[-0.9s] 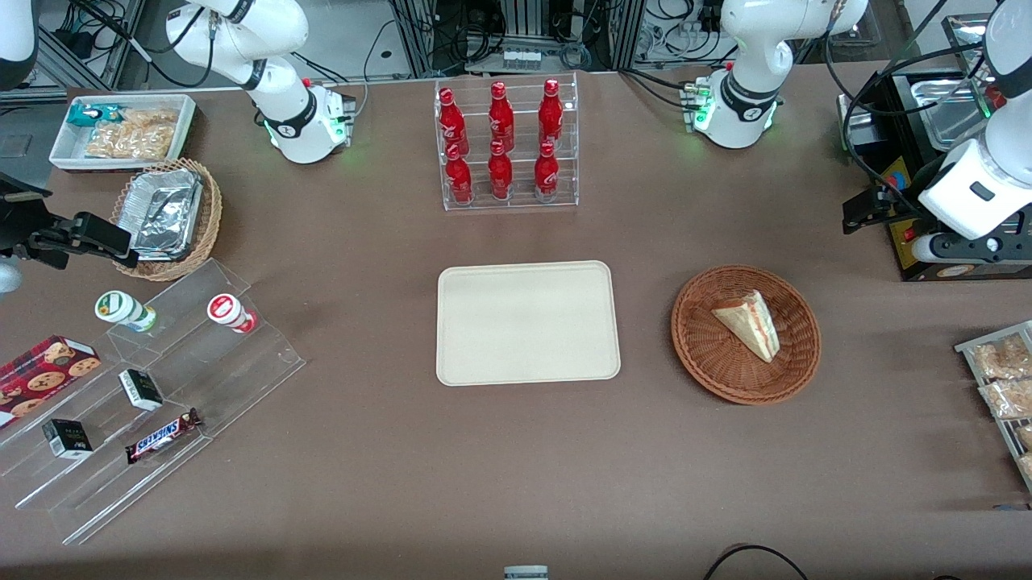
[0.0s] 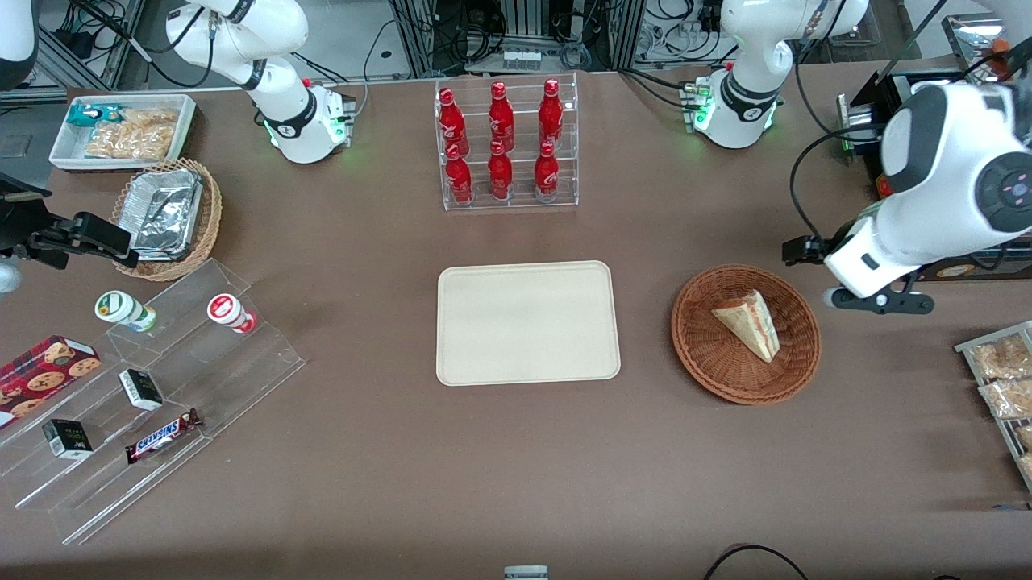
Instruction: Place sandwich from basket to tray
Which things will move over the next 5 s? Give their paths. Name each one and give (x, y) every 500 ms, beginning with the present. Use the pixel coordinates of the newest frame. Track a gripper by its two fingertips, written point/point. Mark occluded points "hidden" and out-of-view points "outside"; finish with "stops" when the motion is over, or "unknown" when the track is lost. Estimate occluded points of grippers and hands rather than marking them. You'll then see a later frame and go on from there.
triangular wrapped sandwich: (750, 324) (750, 324) (750, 324) (750, 324) (750, 325) (737, 328) (678, 333) (613, 332) (575, 325) (537, 318) (524, 316)
gripper: (790, 260)/(845, 264) (762, 286)/(811, 289) (747, 307)/(787, 291) (739, 324)/(763, 293) (735, 329)/(753, 304) (744, 316)/(753, 310) (672, 313)/(679, 311) (586, 307)/(593, 306) (536, 294)/(543, 293) (526, 296)/(533, 295) (514, 302)/(537, 299)

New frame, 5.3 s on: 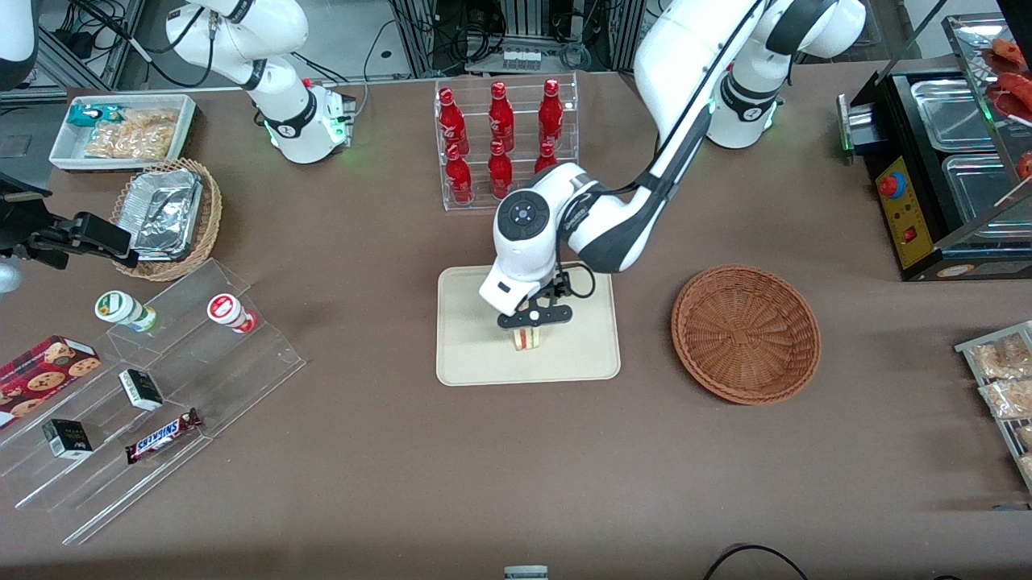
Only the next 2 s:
gripper: (511, 307)/(553, 301) (562, 317)/(608, 303) (655, 321)/(706, 308) (735, 297)/(791, 294) (818, 264)/(880, 267)

